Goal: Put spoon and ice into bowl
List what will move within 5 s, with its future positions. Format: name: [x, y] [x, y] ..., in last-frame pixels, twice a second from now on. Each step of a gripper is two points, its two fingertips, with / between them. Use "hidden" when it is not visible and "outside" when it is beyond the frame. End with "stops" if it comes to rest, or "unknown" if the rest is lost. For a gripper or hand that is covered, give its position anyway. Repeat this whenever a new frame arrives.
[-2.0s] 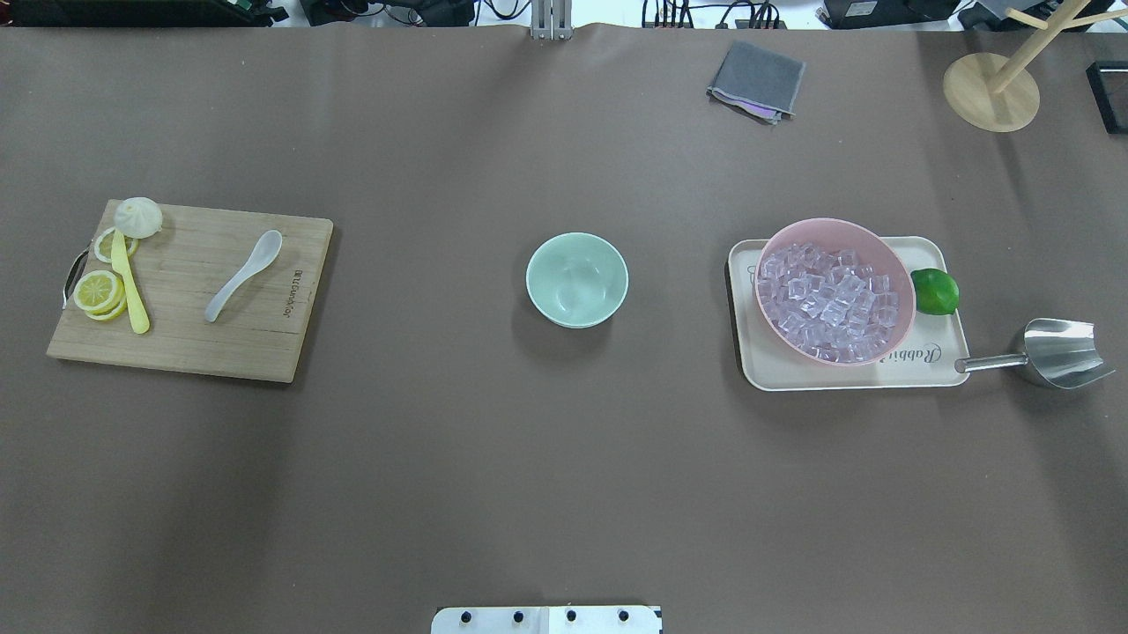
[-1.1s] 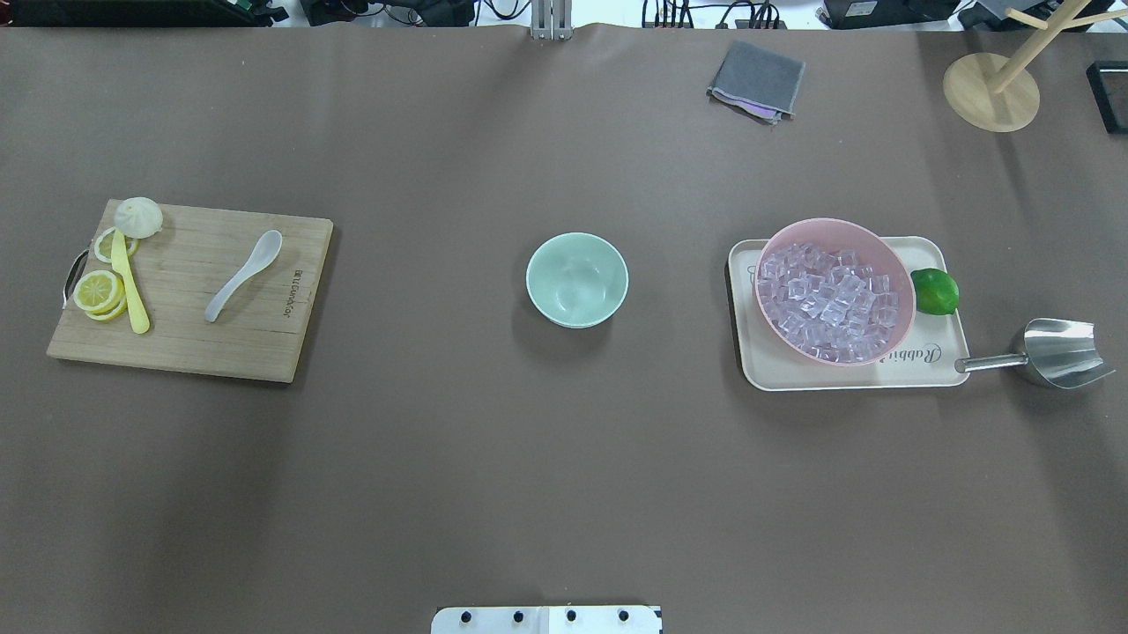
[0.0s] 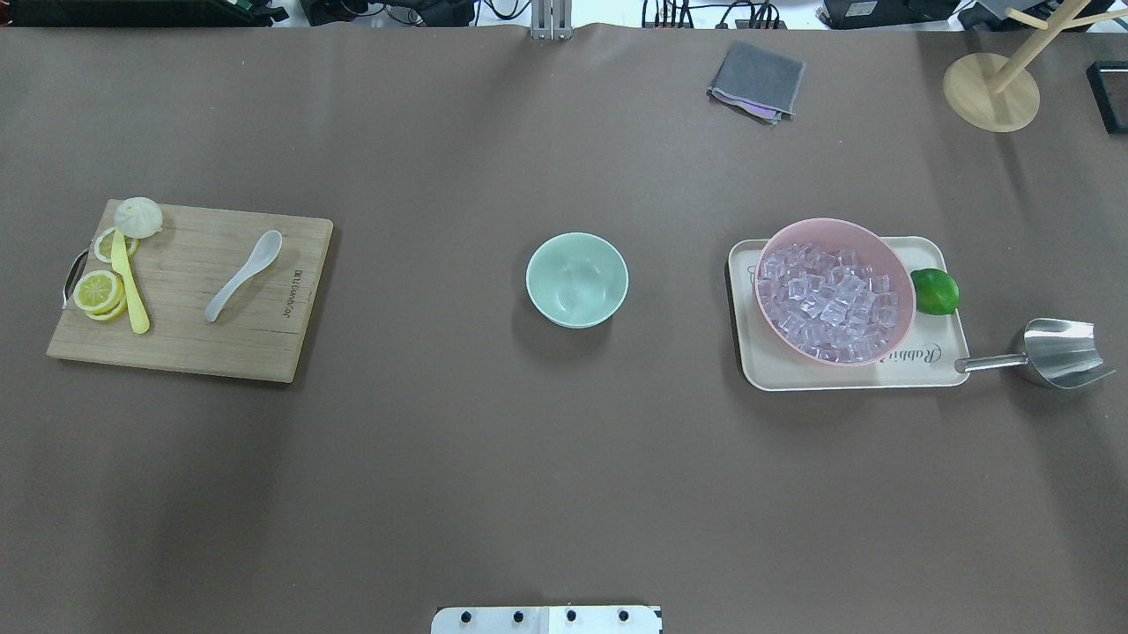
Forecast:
white spoon: [245, 275] [245, 275] [245, 275] [245, 275] [245, 275] [245, 275] [245, 275] [247, 275] [248, 274] [251, 252] [285, 209]
robot's left gripper: outside outside outside [3, 105]/[62, 129] [176, 189]/[228, 217] [211, 241]/[256, 267] [222, 262]/[260, 284] [228, 275]/[259, 294] [239, 285]/[248, 289] [238, 269]/[246, 274] [276, 222]/[284, 224]
robot's right gripper: outside outside outside outside [1058, 175]/[1126, 155] [986, 192]/[1049, 170] [957, 208]/[1018, 183] [944, 216]/[1004, 190] [940, 218]/[999, 192] [934, 213]/[993, 187] [895, 227]/[952, 196]

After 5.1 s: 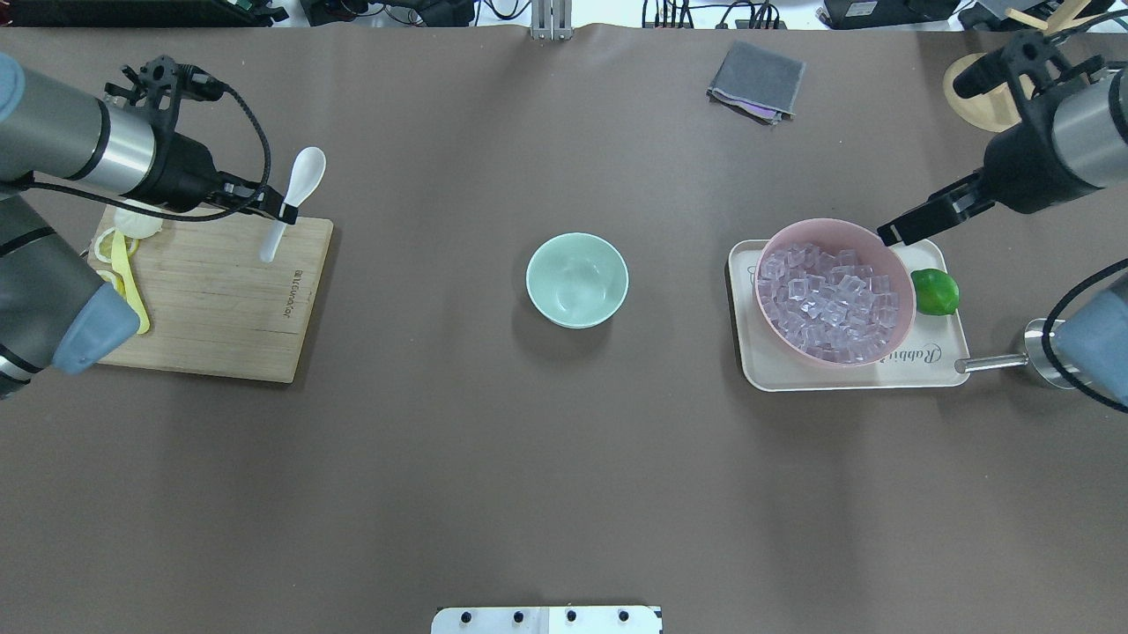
white spoon: [294, 202] [342, 191] [365, 199] [371, 205] [378, 209] [384, 208] [389, 208] [391, 209] [395, 210] [400, 207] [422, 207]
clear ice cube: [830, 324] [830, 324] [830, 324] [830, 324] [830, 324] [830, 324] [829, 324] [827, 324] [828, 322] [829, 315] [831, 291]
robot's left gripper: [287, 216]/[295, 218] [335, 204]/[344, 205] [359, 212]/[368, 212] [366, 218]/[375, 219] [374, 222]/[384, 223] [381, 220]/[390, 221] [382, 220]/[391, 221] [384, 221]/[393, 222] [387, 223]/[396, 224] [392, 221]/[401, 222] [411, 213]/[420, 214]
robot's right gripper: [885, 236]/[942, 203] [824, 296]/[877, 256] [822, 314]/[873, 274] [816, 321]/[866, 289] [822, 323]/[865, 297] [825, 323]/[863, 302] [831, 322]/[851, 312] [831, 323]/[853, 312] [829, 324]/[855, 311] [833, 319]/[847, 313] [840, 294]/[854, 288]

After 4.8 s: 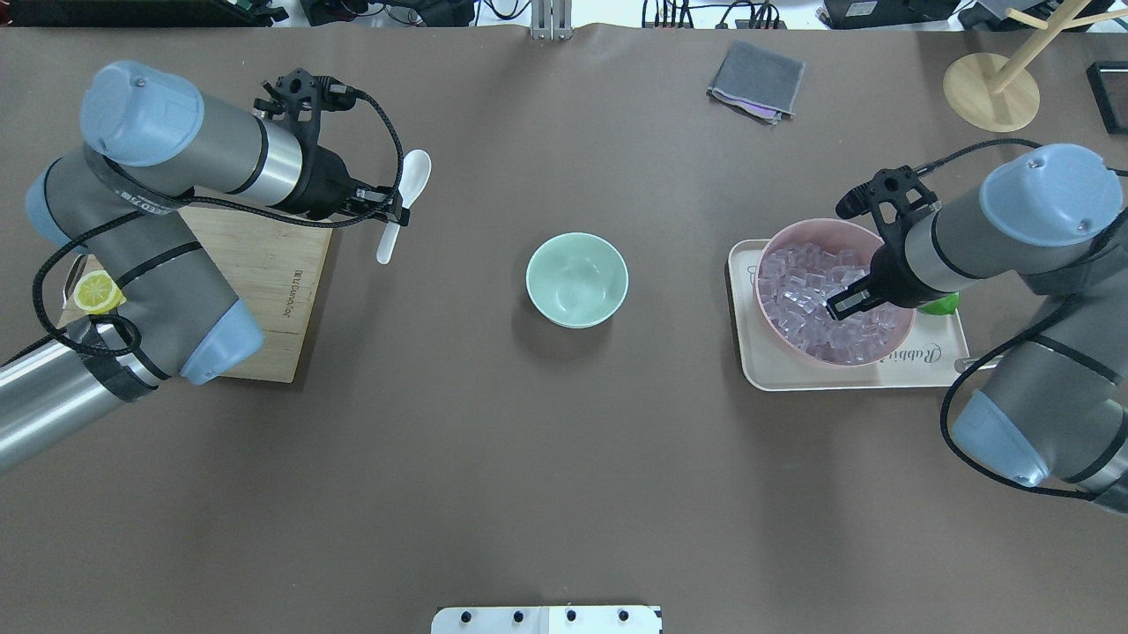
white spoon: [404, 204] [453, 217] [540, 261] [572, 280] [576, 296] [576, 308] [575, 305] [569, 291] stops
clear ice cube: [830, 310] [822, 266] [760, 222] [719, 214] [661, 199] [601, 199] [553, 261] [557, 287] stops
robot's left gripper: [399, 217]/[408, 218] [452, 234]/[462, 234] [536, 272]/[547, 271] [569, 291]/[579, 290] [529, 265]/[583, 261] [336, 186]/[390, 191] [244, 170]/[296, 175] [222, 167]/[276, 172] [175, 170]/[231, 175] [38, 147]/[98, 155] outside
robot's right gripper: [835, 310]/[849, 303] [829, 271]/[843, 265] [766, 230]/[781, 225] [723, 222]/[738, 218] [684, 215]/[699, 211] [617, 204]/[632, 200] [576, 260]/[592, 257] [581, 247]/[633, 238] [796, 141]/[872, 130] [1061, 163]/outside [1120, 202]/outside

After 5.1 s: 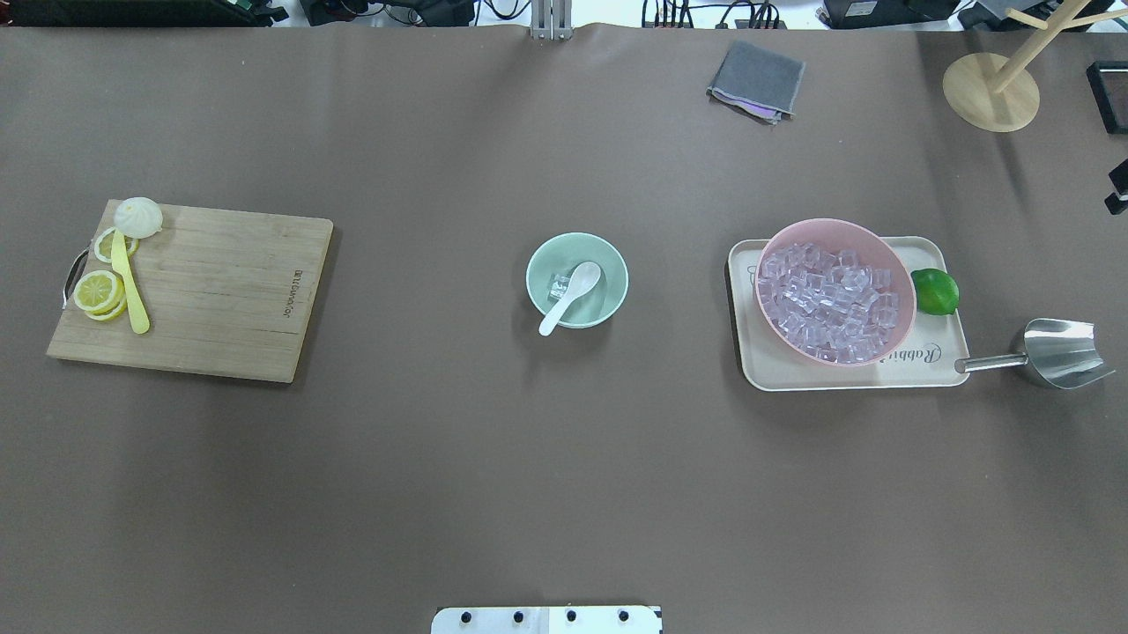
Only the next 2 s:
robot's right gripper: [1122, 206]/outside outside outside outside outside

